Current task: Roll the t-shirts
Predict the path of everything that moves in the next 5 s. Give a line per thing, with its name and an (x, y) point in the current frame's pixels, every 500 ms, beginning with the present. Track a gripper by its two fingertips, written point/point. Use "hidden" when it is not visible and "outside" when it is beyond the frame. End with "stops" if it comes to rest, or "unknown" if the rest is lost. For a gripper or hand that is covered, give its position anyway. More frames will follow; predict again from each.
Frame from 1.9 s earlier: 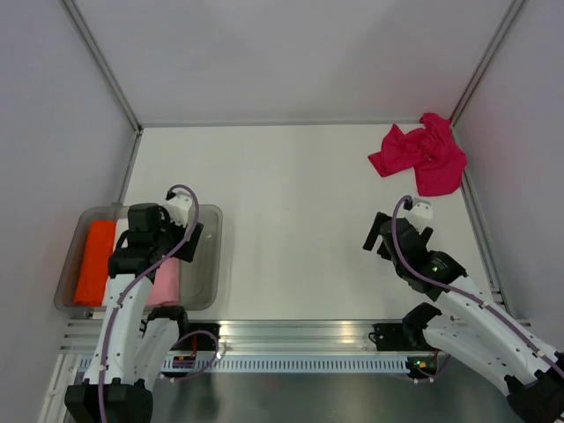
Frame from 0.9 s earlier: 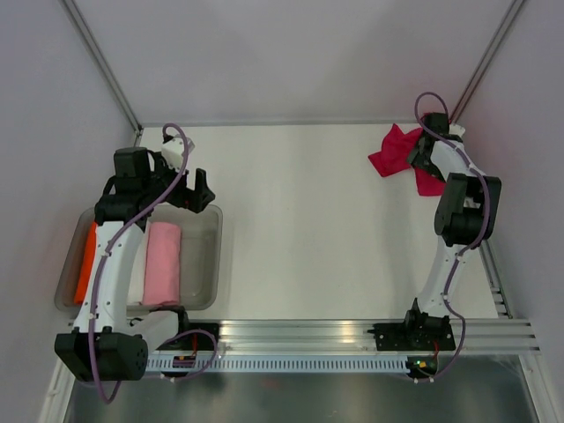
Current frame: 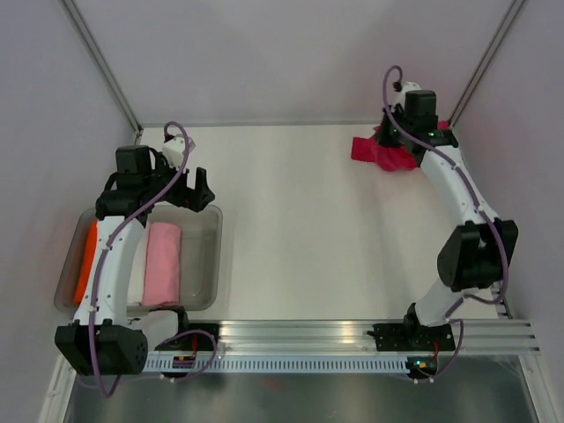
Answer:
crimson t-shirt: (397, 147) (312, 186) (332, 225) (344, 249) (345, 241) (340, 114) (343, 185) (344, 207) stops
robot's left gripper: (188, 184)/(213, 195) (186, 177)/(212, 189) (251, 209)/(262, 226) (265, 217)/(277, 236) (270, 218)/(270, 218) (239, 114)/(239, 114) (246, 212)/(255, 230) (248, 191)/(254, 199) (246, 198)/(255, 212) (240, 204)/(249, 216) (248, 217)/(248, 217)
robot's right gripper: (376, 137)/(376, 137) (373, 114)/(373, 114) (401, 187)/(401, 187) (404, 199)/(404, 199) (411, 178)/(411, 178) (467, 94)/(467, 94) (404, 223)/(404, 223) (411, 209)/(411, 209) (421, 195)/(421, 195) (420, 197)/(420, 197) (411, 196)/(430, 210)

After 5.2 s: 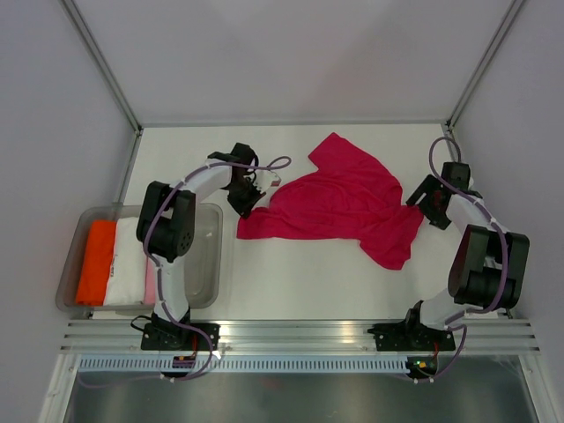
crimson t-shirt: (345, 204) (344, 204) (344, 204) (344, 204) (343, 187) (343, 171) (351, 179) (365, 130) (354, 165) (348, 182) (347, 181)
robot's left gripper: (247, 218)/(247, 218) (246, 212)/(246, 212) (246, 211)/(246, 211) (248, 212)/(248, 212) (247, 201)/(247, 201) (223, 145)/(223, 145) (239, 124)/(239, 124) (238, 88)/(238, 88) (252, 185)/(256, 190) (255, 213)/(257, 220) (255, 218)/(257, 226)
robot's right gripper: (411, 206)/(430, 222) (403, 233)/(421, 249) (409, 227)/(427, 242) (395, 242)/(414, 254) (406, 239)/(406, 239) (485, 142)/(485, 142) (470, 121)/(470, 121) (469, 59)/(469, 59) (423, 199)/(423, 199) (415, 215)/(415, 215) (415, 213)/(415, 213)

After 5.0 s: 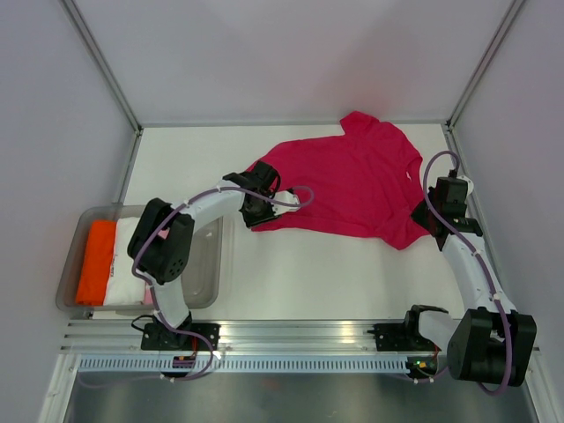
crimson t-shirt: (347, 182) (347, 181) (347, 180) (347, 180) (345, 187) (342, 194) (341, 191) (339, 182) stops
robot's left gripper: (255, 218)/(257, 226) (260, 208)/(262, 218) (258, 219)/(258, 219) (249, 201)/(249, 201) (238, 242)/(238, 242) (239, 242)/(239, 242) (240, 209)/(240, 209) (242, 195)/(242, 195) (240, 193)/(240, 193) (234, 189)/(242, 197) (244, 202)/(252, 213)
robot's right gripper: (415, 213)/(415, 213) (415, 213)/(415, 213) (415, 213)/(415, 213) (423, 209)/(423, 209) (407, 243)/(407, 243) (404, 253)/(404, 253) (405, 224)/(405, 224) (404, 200)/(404, 200) (402, 190)/(402, 190) (403, 181)/(415, 189) (425, 206)/(431, 211)

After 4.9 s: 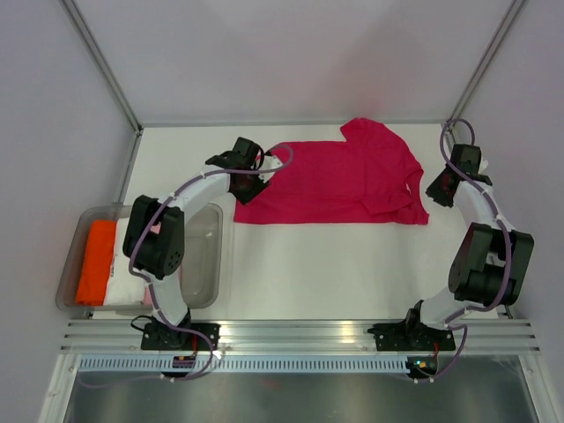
robot's left gripper: (243, 194)/(249, 202) (245, 214)/(250, 220) (247, 214)/(247, 214) (242, 228)/(242, 228) (241, 231)/(241, 231) (240, 232)/(240, 232) (240, 232)/(240, 232) (239, 231)/(241, 235) (240, 208)/(248, 217) (240, 211)/(241, 212) (241, 209)/(241, 209)
robot's right gripper: (431, 196)/(434, 199) (420, 221)/(423, 224) (434, 226)/(434, 226) (441, 221)/(450, 231) (403, 208)/(415, 215) (409, 215)/(409, 215) (408, 207)/(408, 207) (409, 209)/(414, 212) (415, 210)/(425, 216) (420, 216)/(420, 216) (424, 215)/(424, 215)

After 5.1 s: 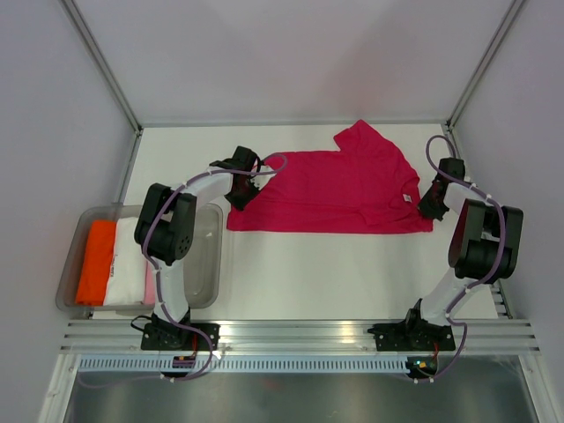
crimson t-shirt: (337, 188) (337, 188) (337, 188) (337, 188) (336, 188) (343, 199) (337, 222) (336, 223) (335, 223) (335, 221) (335, 230)
robot's left gripper: (241, 209)/(241, 209) (237, 205)/(244, 212) (241, 216)/(250, 229) (234, 219)/(242, 232) (239, 225)/(239, 225) (239, 238)/(239, 238) (236, 259)/(241, 273) (263, 170)/(268, 176) (262, 185)/(272, 193) (270, 195)/(270, 195) (266, 197)/(266, 197)
robot's right gripper: (423, 216)/(423, 216) (434, 202)/(438, 205) (423, 232)/(429, 237) (422, 223)/(429, 230) (424, 223)/(424, 223) (447, 230)/(447, 230) (438, 249)/(446, 266) (431, 152)/(444, 162) (378, 168)/(395, 170) (389, 170)/(389, 170) (396, 186)/(396, 186)

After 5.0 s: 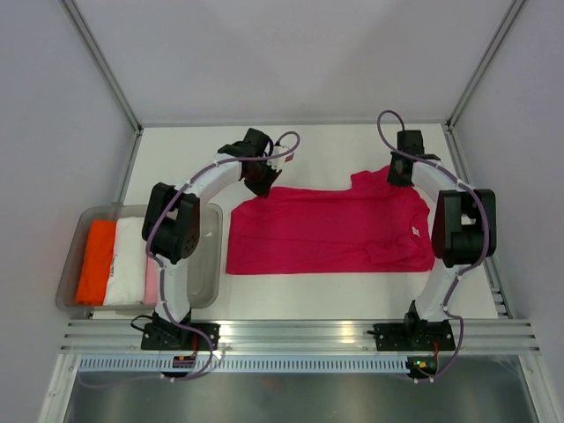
crimson t-shirt: (335, 228) (337, 239) (337, 242) (337, 242) (337, 242) (337, 240) (334, 221) (335, 225) (335, 230) stops
robot's left gripper: (267, 196)/(267, 196) (255, 234)/(258, 238) (254, 205)/(264, 218) (256, 210)/(267, 219) (262, 214)/(262, 214) (251, 196)/(251, 196) (243, 160)/(243, 160) (241, 184)/(241, 184) (238, 203)/(238, 203) (236, 207)/(236, 207) (233, 209)/(241, 214)
robot's right gripper: (395, 184)/(395, 184) (395, 218)/(395, 218) (395, 218)/(395, 218) (396, 219)/(396, 219) (397, 220)/(397, 220) (398, 210)/(398, 210) (404, 156)/(404, 156) (403, 194)/(403, 194) (406, 220)/(406, 220) (407, 225)/(407, 225) (403, 225)/(415, 231)

